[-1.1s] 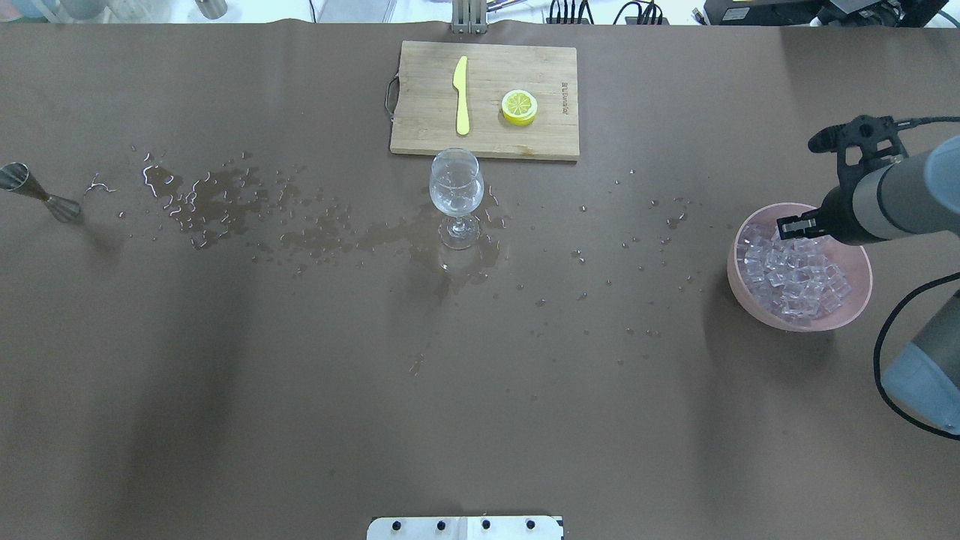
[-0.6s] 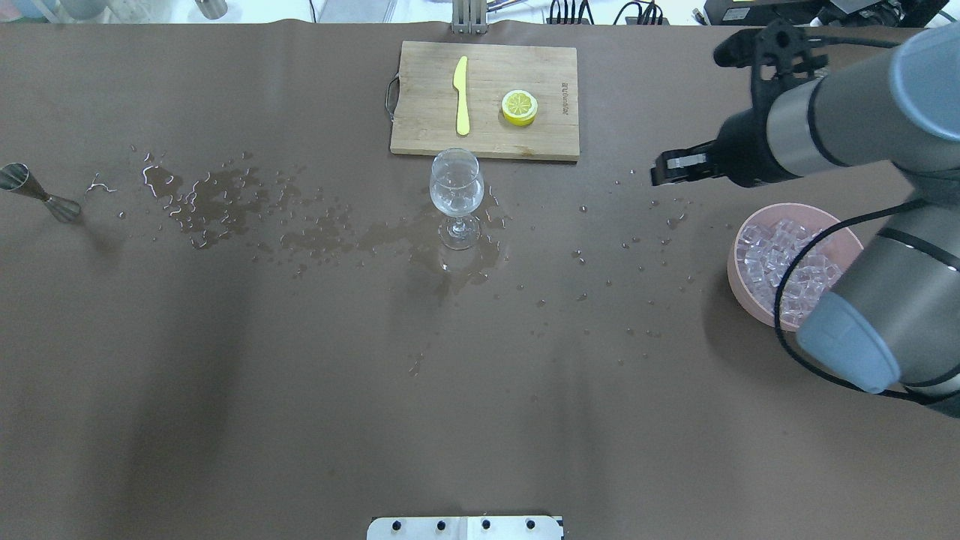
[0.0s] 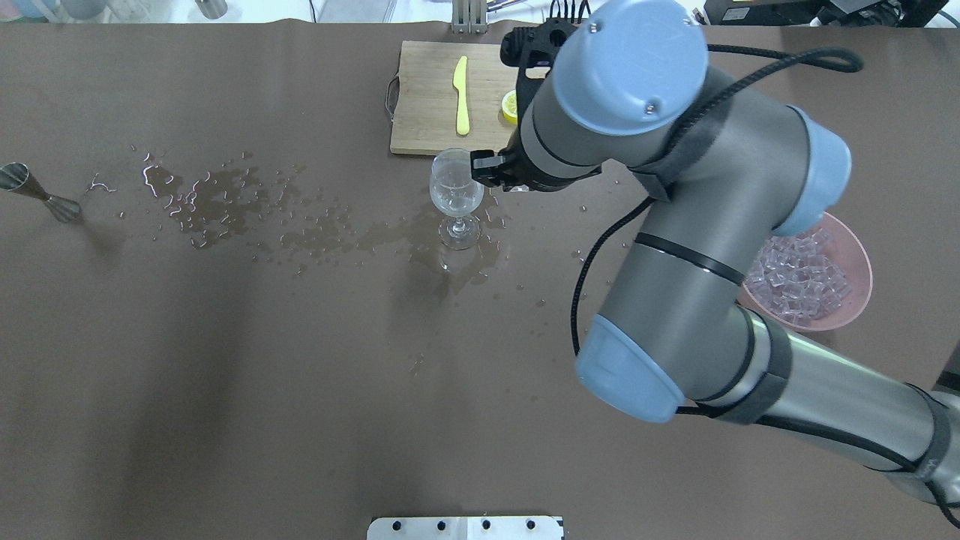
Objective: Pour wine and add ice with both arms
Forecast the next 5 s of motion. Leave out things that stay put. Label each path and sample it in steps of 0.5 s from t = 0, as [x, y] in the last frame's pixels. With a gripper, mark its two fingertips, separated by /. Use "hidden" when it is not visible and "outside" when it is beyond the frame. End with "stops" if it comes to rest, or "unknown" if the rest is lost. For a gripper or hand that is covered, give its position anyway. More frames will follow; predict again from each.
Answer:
clear ice cube: [474, 171] [457, 164] [454, 167] [456, 188] stops
robot's right gripper: [524, 189]/[544, 188] [457, 158]/[478, 157] [450, 158]/[469, 158] [446, 155]/[475, 154] [427, 144]/[497, 142] [537, 91]/[605, 87] [795, 100]/[850, 86] outside outside outside outside

